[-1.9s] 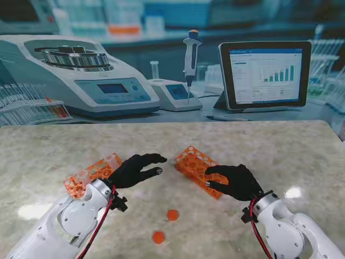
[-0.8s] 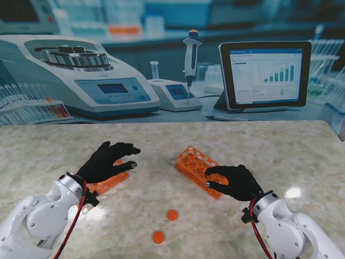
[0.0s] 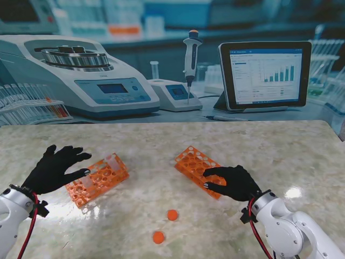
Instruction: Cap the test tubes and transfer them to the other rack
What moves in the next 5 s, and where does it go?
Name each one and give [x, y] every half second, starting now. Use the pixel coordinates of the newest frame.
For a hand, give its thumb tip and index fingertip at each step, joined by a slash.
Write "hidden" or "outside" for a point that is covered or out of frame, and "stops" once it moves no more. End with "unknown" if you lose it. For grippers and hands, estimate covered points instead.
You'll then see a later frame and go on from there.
left hand: [89, 172]/[91, 156] [79, 181]/[80, 164] [78, 188]/[78, 171] [77, 194]/[75, 177] [83, 194]/[79, 178] [89, 193]/[82, 178] [89, 190]/[84, 177] [89, 188]/[85, 177] [90, 188]/[86, 178] [92, 193]/[85, 178] [93, 192]/[94, 172]
right hand: [205, 185]/[204, 174] [204, 186]/[203, 175] [203, 187]/[202, 176] [202, 188]/[201, 177] [202, 188]/[201, 178] stops

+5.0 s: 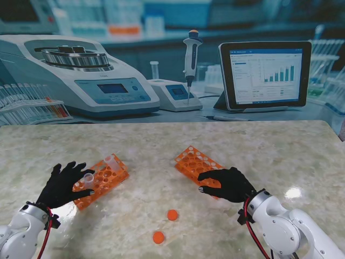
clear test tube: [91, 185] [91, 186] [92, 187] [91, 188] [91, 188] [90, 187] [89, 186] [87, 184] [86, 182] [85, 180] [86, 177]
left hand: [93, 192]/[94, 172] [97, 193]/[98, 172] [99, 194]/[100, 174] [99, 192]/[102, 182] [100, 192]/[101, 183] [99, 190]/[100, 181] [98, 190]/[99, 181] [96, 189]/[98, 179] [96, 186]/[98, 176] [96, 184]/[98, 174] [98, 183]/[98, 173]

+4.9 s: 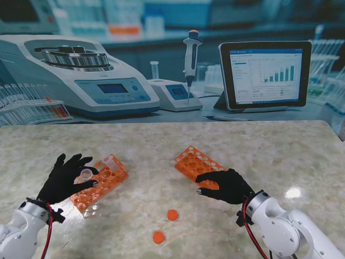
clear test tube: [85, 178] [90, 175] [102, 172] [117, 168] [128, 165] [132, 164] [138, 163] [146, 163] stops
left hand: [96, 183]/[98, 173] [103, 181]/[101, 173] [118, 179]/[116, 171] [132, 175]/[132, 167] [143, 173]/[142, 164] [149, 171]/[145, 162] [156, 169]/[149, 159] [163, 169]/[155, 156] [166, 169]/[158, 155] stops
right hand: [197, 191]/[196, 181] [198, 192]/[197, 181] [198, 192]/[196, 182] [198, 192]/[196, 182] [197, 193]/[195, 182] [194, 194]/[192, 183] [190, 196]/[188, 185] [186, 202]/[183, 189] [181, 210]/[175, 196] [179, 215]/[169, 202] [178, 218]/[168, 204]

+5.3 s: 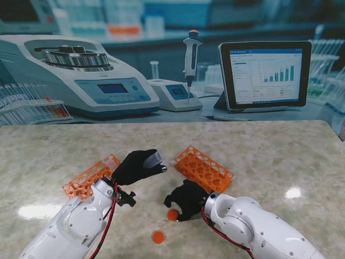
right hand: [178, 219]/[168, 206] [177, 219]/[167, 206] [176, 216]/[165, 206] [175, 217]/[164, 207] [173, 221]/[162, 209] [173, 219]/[162, 211] [172, 216]/[163, 212] stops

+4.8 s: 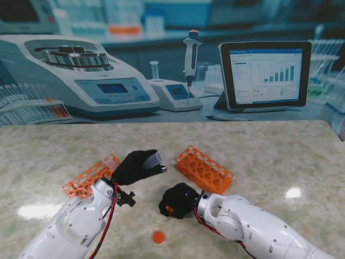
right hand: [172, 215]/[166, 215] [173, 214]/[164, 213] [176, 215]/[163, 209] [177, 215]/[165, 207] [177, 215]/[167, 205] [176, 214]/[166, 205] [175, 212]/[165, 205] [176, 213]/[165, 207] stops

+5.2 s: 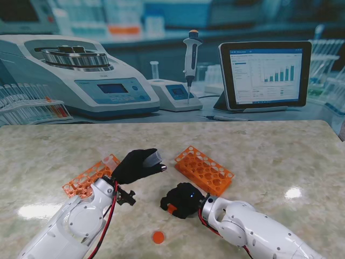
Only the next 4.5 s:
orange cap: [172, 208] [171, 208] [171, 208] [172, 207] [174, 206] [175, 204] [176, 200] [176, 196] [177, 192] [178, 188]
right hand: [174, 214]/[165, 209] [174, 213]/[165, 210] [174, 213]/[165, 212] [175, 212]/[167, 211] [176, 210]/[169, 210] [177, 209]/[169, 208] [177, 205]/[170, 204] [178, 201]/[171, 200] [179, 197]/[172, 196] [180, 193]/[172, 192]

